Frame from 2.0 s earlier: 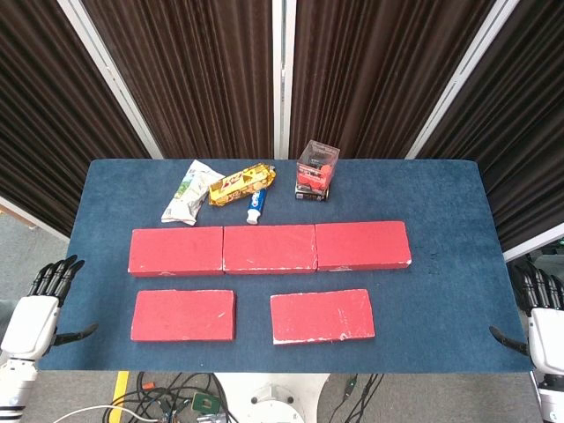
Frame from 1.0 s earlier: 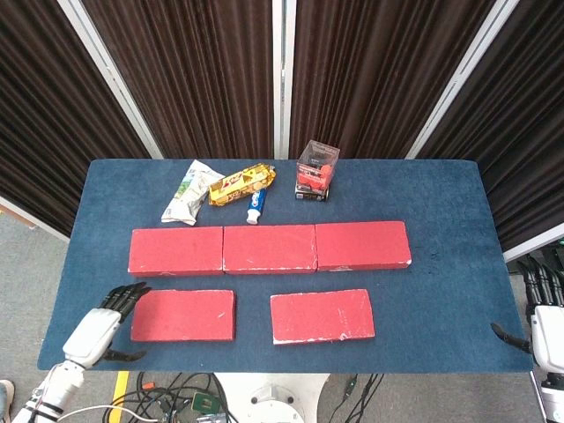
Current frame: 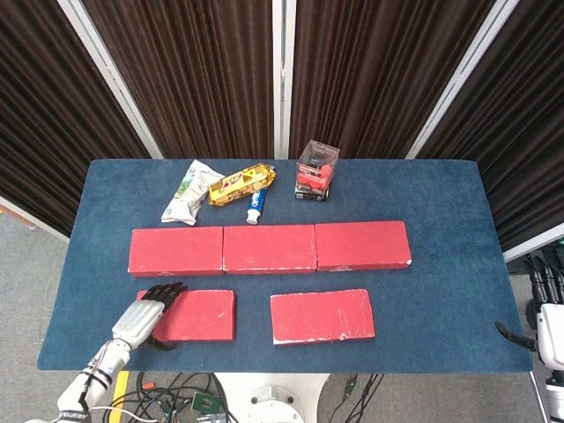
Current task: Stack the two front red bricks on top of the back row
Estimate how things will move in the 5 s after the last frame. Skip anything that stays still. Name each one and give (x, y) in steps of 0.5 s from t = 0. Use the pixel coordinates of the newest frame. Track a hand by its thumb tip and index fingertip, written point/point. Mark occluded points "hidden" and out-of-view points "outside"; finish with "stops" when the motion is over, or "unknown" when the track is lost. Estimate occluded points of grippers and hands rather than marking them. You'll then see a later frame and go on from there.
red brick: (183, 315) (184, 314) (184, 313) (185, 311) (186, 307) (190, 293) (206, 255) (210, 244) stops
left robot hand: (175, 347)/(187, 287) (173, 344)/(189, 285) (173, 344)/(189, 284) (173, 343)/(190, 284) (174, 338)/(190, 280) (178, 324)/(192, 266) (194, 282)/(211, 228) (205, 269)/(214, 218) (206, 269)/(216, 218) stops

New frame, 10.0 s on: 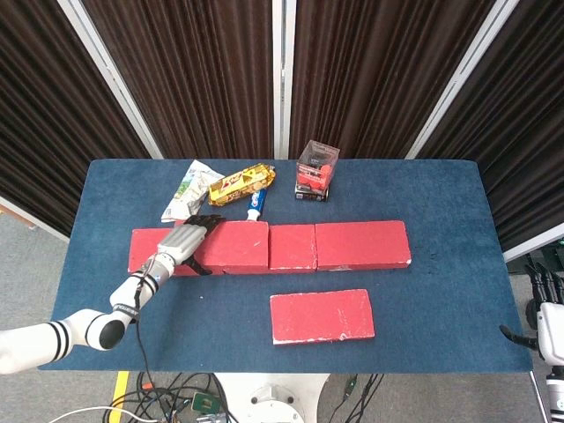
left robot hand: (212, 272)/(226, 219) (213, 272)/(227, 218) (219, 273)/(234, 219) (236, 274)/(252, 219) (248, 270)/(261, 215) (254, 270)/(266, 215) (259, 269)/(270, 214) (258, 267)/(271, 212) (258, 266)/(271, 212) (258, 277)/(273, 218) (183, 282)/(185, 218)
right robot hand: (500, 326)/(525, 264) (501, 325)/(527, 263) (502, 325)/(528, 257) (503, 326)/(528, 257) (505, 326)/(528, 256) (505, 326)/(528, 256) (506, 327)/(528, 256) (505, 327)/(528, 256) (505, 328)/(528, 256) (504, 329)/(528, 256) (479, 324)/(491, 259)

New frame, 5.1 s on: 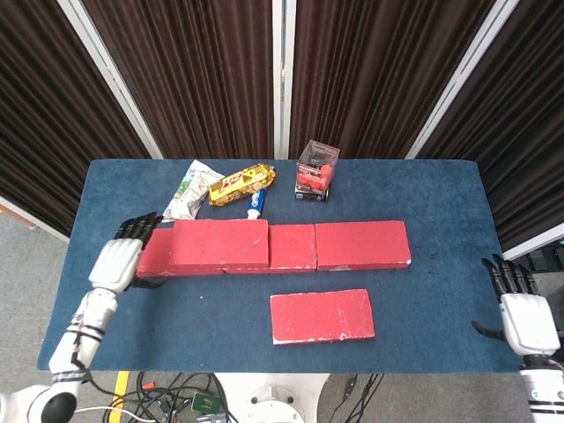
red brick with chipped edges: (322, 316) (322, 316) (322, 316) (322, 316) (321, 315) (321, 312) (322, 306) (328, 258) (329, 241) (324, 240) (321, 241)
left robot hand: (164, 283)/(163, 218) (114, 312)/(104, 248) (98, 317)/(85, 252) (94, 317)/(80, 254) (92, 317)/(78, 255) (91, 318)/(77, 255) (92, 320)/(78, 256) (94, 318)/(81, 255) (99, 313)/(86, 250) stops
right robot hand: (472, 323)/(482, 259) (389, 330)/(369, 271) (344, 345)/(318, 288) (329, 346)/(301, 290) (325, 344)/(303, 287) (325, 340)/(303, 284) (326, 334)/(305, 278) (331, 287)/(310, 228) (331, 267)/(311, 213) (327, 264)/(306, 212) (324, 265)/(304, 213)

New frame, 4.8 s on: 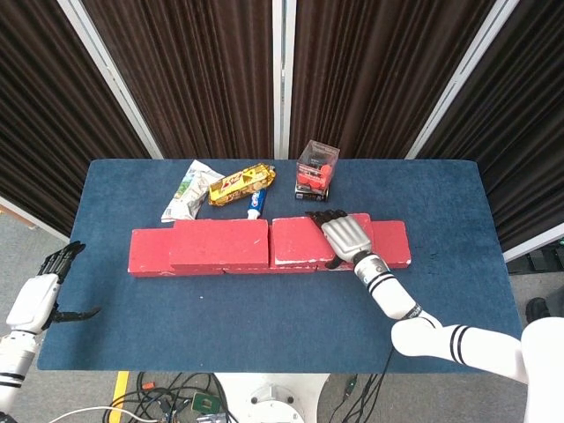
right robot hand: (325, 264)/(305, 212) (322, 266)/(303, 213) (318, 267)/(299, 214) (317, 268)/(298, 215) (316, 269)/(298, 216) (316, 269)/(296, 215) (327, 265)/(308, 207) (378, 274)/(364, 211) (363, 267)/(347, 211) (352, 265)/(335, 210) (347, 263)/(330, 209)

